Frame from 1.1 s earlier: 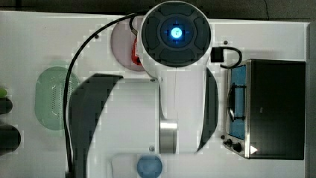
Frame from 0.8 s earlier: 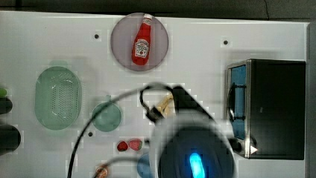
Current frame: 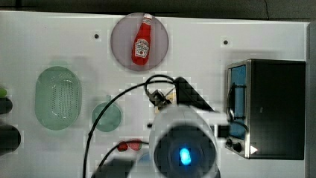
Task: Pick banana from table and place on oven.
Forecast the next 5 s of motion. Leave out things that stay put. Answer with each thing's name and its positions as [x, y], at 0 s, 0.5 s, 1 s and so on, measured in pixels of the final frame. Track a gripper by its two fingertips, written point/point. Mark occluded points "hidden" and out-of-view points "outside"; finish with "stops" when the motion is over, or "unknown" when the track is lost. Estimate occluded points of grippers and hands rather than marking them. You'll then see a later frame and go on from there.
gripper: [184, 124]/[162, 101] [174, 118]/[158, 100] [172, 116]/[157, 101] [172, 116]/[158, 102] [171, 114]/[163, 105] [167, 110]/[161, 103] [170, 104]/[163, 97] [183, 101]/[174, 91] [213, 98]/[205, 86] [256, 109]/[249, 99] [288, 115]/[280, 108]

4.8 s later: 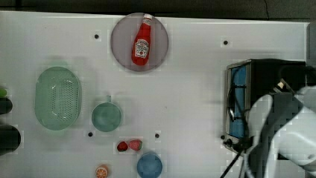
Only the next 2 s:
gripper: [281, 109]/[273, 102] [294, 114]/[281, 104] [296, 117]/[274, 99] [301, 115]/[275, 97] [253, 118]/[224, 92]

